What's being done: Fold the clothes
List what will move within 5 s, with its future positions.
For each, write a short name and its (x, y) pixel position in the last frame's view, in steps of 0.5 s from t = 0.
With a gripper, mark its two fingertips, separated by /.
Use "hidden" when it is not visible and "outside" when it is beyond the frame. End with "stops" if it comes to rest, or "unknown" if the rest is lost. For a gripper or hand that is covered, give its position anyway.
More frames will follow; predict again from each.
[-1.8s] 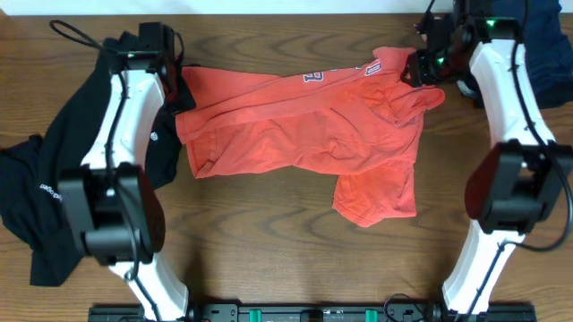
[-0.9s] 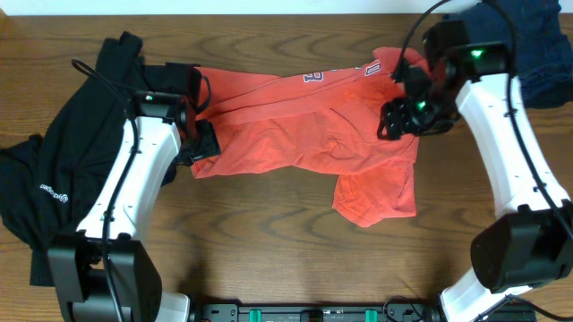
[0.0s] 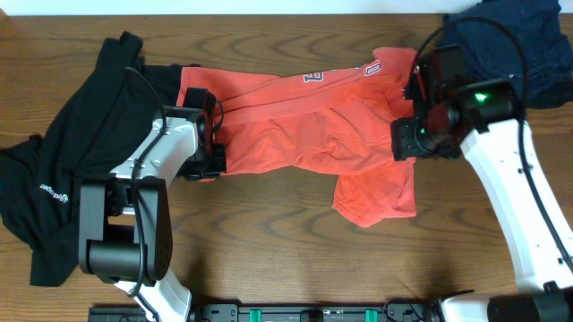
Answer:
red t-shirt: (321, 128) (321, 128) (321, 128) (321, 127) (321, 129) (316, 137) (306, 136) stops
robot's left gripper: (204, 175)/(215, 174) (209, 183)/(210, 182) (195, 168)/(196, 167) (197, 166)/(197, 165) (189, 164)/(190, 163) (183, 184)/(184, 183) (181, 159)/(182, 158) (184, 145)/(185, 144) (184, 141)/(191, 137) (171, 140)/(200, 128) (163, 145)/(192, 135)
robot's right gripper: (394, 148)/(425, 146) (395, 171)/(427, 171) (381, 212)/(404, 213) (379, 219)/(393, 221) (406, 199)/(406, 199) (431, 196)/(431, 196) (417, 127)/(417, 127) (418, 109)/(418, 109) (401, 100)/(426, 102) (387, 105)/(424, 106) (383, 108)/(421, 109)

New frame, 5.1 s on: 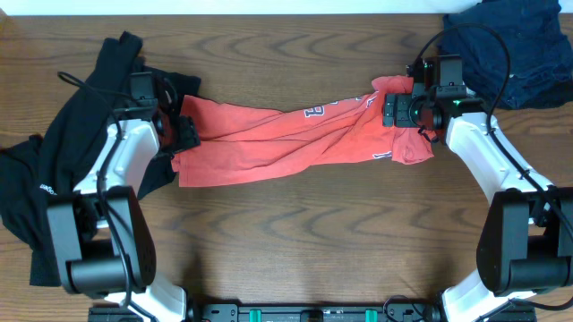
red t-shirt: (304, 137) (304, 137) (304, 137) (304, 137) (304, 137) (312, 135) (319, 133) (308, 135) stops
robot's left gripper: (166, 146)/(195, 137) (181, 150)/(196, 146) (189, 148)/(195, 146) (186, 146)/(194, 143) (197, 149)/(198, 148) (234, 124)/(235, 124) (240, 119)/(240, 119) (210, 127)/(211, 127) (190, 144)/(206, 134) (184, 154)/(203, 144) (180, 151)/(208, 141)

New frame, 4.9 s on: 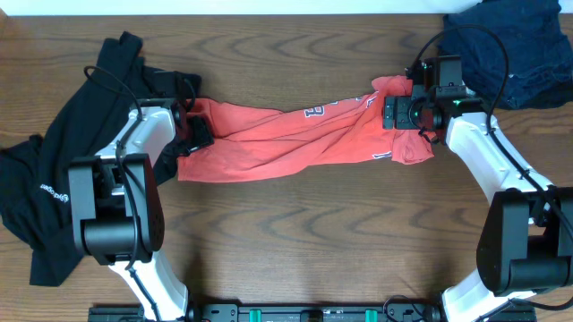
red t-shirt: (305, 136) (305, 136) (306, 137) (308, 140) (287, 141) (290, 142) (309, 140) (323, 140) stops
robot's left gripper: (180, 151)/(207, 140) (184, 149)/(208, 141) (212, 140)/(215, 139) (200, 153)/(201, 152) (174, 140)/(175, 139) (186, 139)/(187, 139) (239, 124)/(240, 124) (292, 141)/(293, 141) (300, 127)/(301, 127) (278, 143)/(317, 145) (249, 143)/(263, 142)
robot's right gripper: (383, 111)/(421, 111) (383, 109)/(421, 109) (383, 109)/(421, 109) (384, 115)/(420, 115) (400, 102)/(400, 102) (375, 117)/(375, 117) stops

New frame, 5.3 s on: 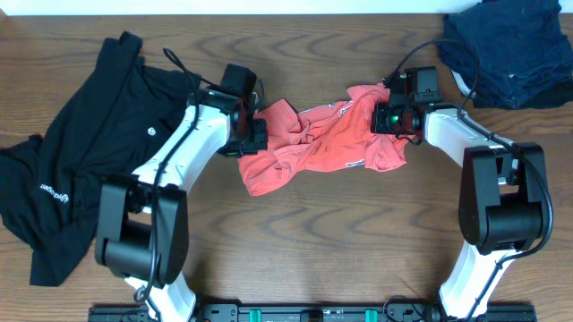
red t-shirt: (322, 139) (320, 136) (316, 131) (313, 131) (307, 131) (306, 131) (326, 130) (334, 121) (313, 128) (292, 139) (287, 140)
robot's left gripper: (256, 148)/(257, 148) (242, 140)/(243, 140) (234, 125)/(234, 125) (229, 128)/(236, 127) (228, 129)/(237, 128) (225, 129)/(239, 128) (211, 121)/(239, 118) (207, 114)/(237, 111) (207, 114)/(237, 111) (182, 115)/(212, 107) (180, 115)/(210, 107)
robot's right gripper: (372, 120)/(372, 120) (372, 120)/(372, 120) (380, 115)/(406, 117) (385, 123)/(417, 124) (373, 130)/(394, 132) (369, 135)/(369, 135) (404, 130)/(404, 130) (406, 102)/(406, 102) (313, 116)/(313, 116) (268, 140)/(280, 129) (263, 140)/(285, 122)

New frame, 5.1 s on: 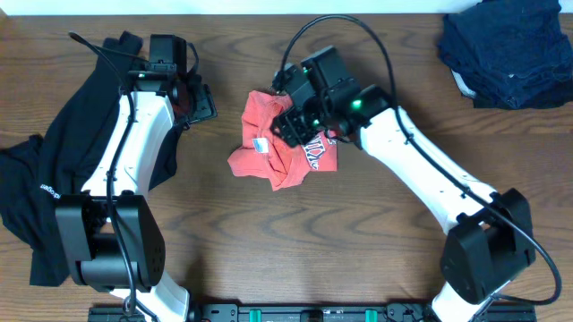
red t-shirt: (286, 140) (286, 140) (286, 140) (286, 140) (286, 137) (285, 133) (280, 131) (275, 129) (273, 128) (273, 128) (267, 127)
robot's left gripper: (180, 115)/(210, 107) (183, 125)/(212, 116) (224, 117)/(250, 118) (255, 116)/(275, 122) (270, 122)/(271, 122) (254, 87)/(255, 87) (209, 87)/(239, 91) (238, 107)/(267, 112) (261, 123)/(284, 130) (267, 134)/(276, 135) (260, 131)/(261, 132)
robot's right gripper: (272, 131)/(294, 114) (290, 135)/(309, 122) (314, 123)/(333, 115) (362, 111)/(381, 108) (364, 110)/(384, 107) (364, 110)/(384, 107) (362, 110)/(383, 108) stops

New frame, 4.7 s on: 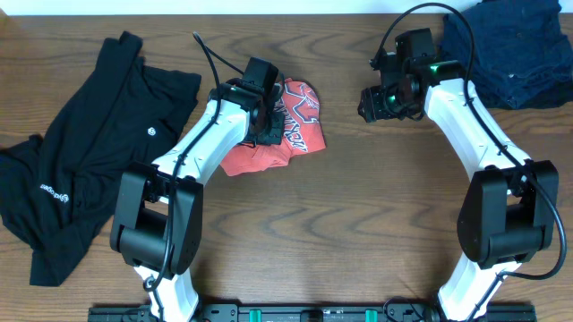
red t-shirt: (273, 128) (263, 126) (254, 123) (249, 123) (248, 123) (309, 97) (334, 88) (334, 88) (334, 87) (340, 85) (358, 74)
robot's left gripper: (271, 135)/(272, 135) (239, 124)/(240, 124) (215, 126)/(242, 125) (194, 99)/(227, 93) (155, 106)/(185, 89) (158, 115)/(187, 98) (158, 112)/(187, 95) stops
robot's right gripper: (360, 110)/(383, 107) (360, 111)/(383, 107) (345, 110)/(367, 106) (271, 136)/(294, 114) (277, 150)/(298, 128) (334, 118)/(363, 107) (325, 75)/(358, 58) (295, 120)/(325, 102) (316, 137)/(347, 123) (332, 129)/(365, 116) (378, 111)/(413, 98)

